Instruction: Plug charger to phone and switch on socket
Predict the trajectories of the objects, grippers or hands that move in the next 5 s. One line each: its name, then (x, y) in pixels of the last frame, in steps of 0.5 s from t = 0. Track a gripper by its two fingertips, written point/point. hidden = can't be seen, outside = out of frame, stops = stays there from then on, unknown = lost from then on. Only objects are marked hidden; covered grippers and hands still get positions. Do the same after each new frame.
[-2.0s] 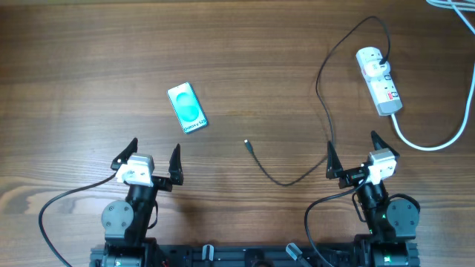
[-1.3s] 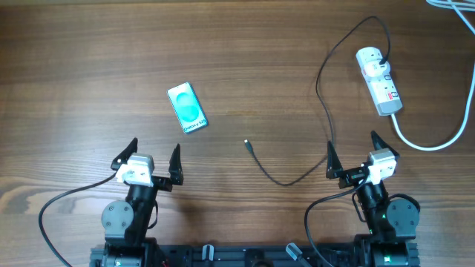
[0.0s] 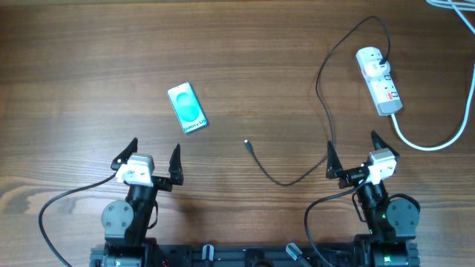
phone with turquoise screen: (187, 108) (187, 108) (187, 108) (187, 108) (187, 108) (187, 108) (187, 108) (187, 108) (194, 120) (196, 126) (197, 127)
robot's left gripper: (138, 139)/(177, 145) (137, 139)/(176, 145) (145, 137)/(182, 146) (143, 116)/(180, 110) (191, 107)/(195, 102) (184, 117)/(191, 113) (177, 116)/(207, 103) (179, 123)/(207, 111) (187, 135)/(209, 126) (191, 147)/(223, 139) (188, 129)/(219, 120)

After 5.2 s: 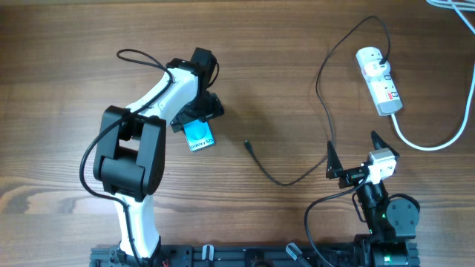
phone with turquoise screen: (197, 127) (197, 127) (196, 127) (195, 128) (197, 127) (209, 127) (217, 128) stops
robot's left gripper: (182, 128)/(212, 118) (180, 124)/(211, 115) (181, 131)/(212, 121) (184, 132)/(208, 124) (185, 132)/(207, 124) (201, 130)/(222, 121) (207, 131)/(231, 118) (207, 131)/(231, 118) (206, 131)/(229, 119) (192, 131)/(218, 118) (194, 130)/(221, 117)
robot's right gripper: (330, 142)/(370, 132) (330, 142)/(370, 132) (330, 142)/(370, 132) (330, 142)/(370, 132) (328, 142)/(368, 131) (315, 122)/(348, 103) (256, 107)/(265, 107) (235, 128)/(252, 131) (220, 133)/(243, 130) stops

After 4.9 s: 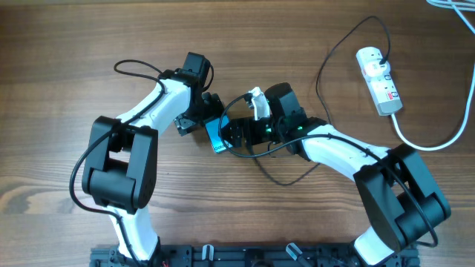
phone with turquoise screen: (217, 128) (217, 128) (217, 128) (217, 128) (211, 126) (204, 125) (204, 125) (203, 125) (201, 127) (200, 130) (200, 134)
robot's left gripper: (193, 130)/(220, 118) (199, 128)/(227, 117) (199, 128)/(227, 117) (207, 134)/(234, 126) (193, 137)/(220, 128) (189, 123)/(217, 115) (189, 122)/(219, 113) (190, 121)/(212, 114) (188, 128)/(212, 119) (189, 128)/(213, 119) (190, 134)/(210, 128)
robot's right gripper: (220, 133)/(242, 129) (221, 134)/(244, 130) (252, 139)/(275, 150) (250, 145)/(273, 155) (239, 142)/(262, 150) (219, 117)/(246, 117) (222, 121)/(250, 122) (217, 128)/(243, 126) (206, 133)/(227, 129) (203, 138)/(223, 137) (203, 141)/(223, 139)

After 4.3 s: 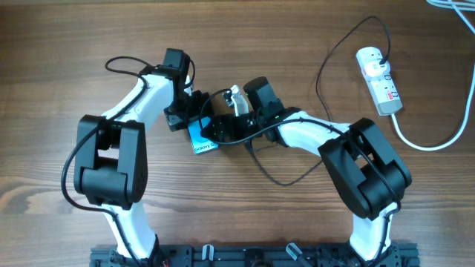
phone with turquoise screen: (200, 129) (200, 133) (200, 136) (200, 139) (200, 140) (200, 142) (204, 119) (209, 97) (212, 99) (211, 94) (210, 92)
robot's left gripper: (189, 128)/(214, 118) (189, 133)/(211, 127) (190, 136)/(210, 130) (191, 138)/(211, 130) (190, 140)/(219, 126) (190, 138)/(217, 126) (204, 92)/(220, 87) (215, 86)/(215, 86) (218, 88)/(218, 87) (215, 80)/(218, 79) (216, 84)/(218, 82)
robot's right gripper: (202, 135)/(223, 133) (203, 140)/(223, 139) (197, 147)/(217, 144) (189, 143)/(206, 141) (197, 142)/(207, 141) (203, 142)/(204, 142) (205, 106)/(205, 106) (211, 105)/(211, 105) (226, 108)/(223, 106) (220, 115)/(219, 115) (221, 115)/(221, 115)

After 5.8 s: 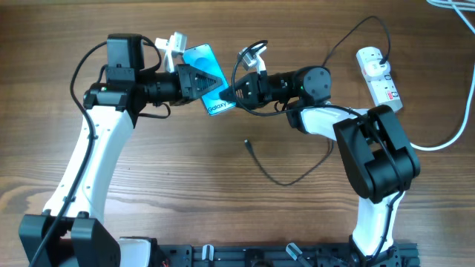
phone with turquoise screen: (209, 79) (180, 116) (194, 129) (202, 138) (197, 136) (195, 136) (196, 129) (197, 113) (196, 103) (189, 99) (186, 98)
robot's left gripper: (219, 83)/(220, 82) (186, 122)/(188, 121) (198, 140)/(200, 140) (201, 140)/(204, 139) (193, 135)/(202, 133) (192, 132)/(197, 130) (191, 119)/(192, 119) (202, 96)/(203, 96) (199, 100)/(199, 99) (188, 93)/(188, 92) (188, 93)/(189, 92)
robot's right gripper: (221, 97)/(219, 100) (228, 108)/(227, 114) (226, 102)/(240, 102) (228, 101)/(244, 99) (228, 101)/(245, 99) (228, 101)/(245, 99) (238, 99)/(249, 100) (260, 126)/(277, 121) (252, 157)/(266, 146) (254, 141)/(265, 134) (257, 140)/(258, 139)

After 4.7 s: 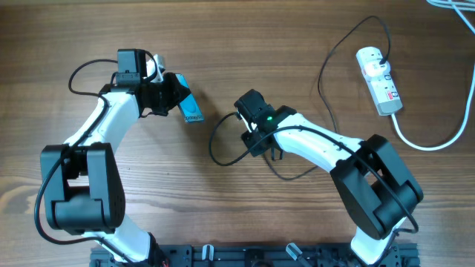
phone with turquoise screen: (186, 98) (186, 98) (187, 96) (188, 72) (189, 84) (187, 94) (186, 96) (186, 96) (189, 85) (189, 40) (212, 43)
black charger cable plug: hidden hidden hidden (249, 128) (248, 128) hidden hidden hidden hidden (245, 105) (236, 98)
robot's left gripper: (188, 93)/(189, 92) (188, 93)/(189, 92) (188, 93)/(189, 92) (193, 58)/(193, 58) (193, 76)/(193, 75) (188, 90)/(189, 90) (188, 90)/(189, 90) (188, 90)/(189, 90) (192, 80)/(193, 80) (197, 31)/(197, 31) (217, 30)/(217, 30)
robot's right gripper: (256, 141)/(260, 139) (253, 140)/(259, 136) (254, 136)/(255, 136) (251, 125)/(251, 125) (252, 140)/(268, 133) (269, 147)/(289, 135) (275, 123)/(292, 118) (281, 119)/(288, 118) (281, 121)/(282, 121) (247, 111)/(247, 111) (241, 102)/(241, 102)

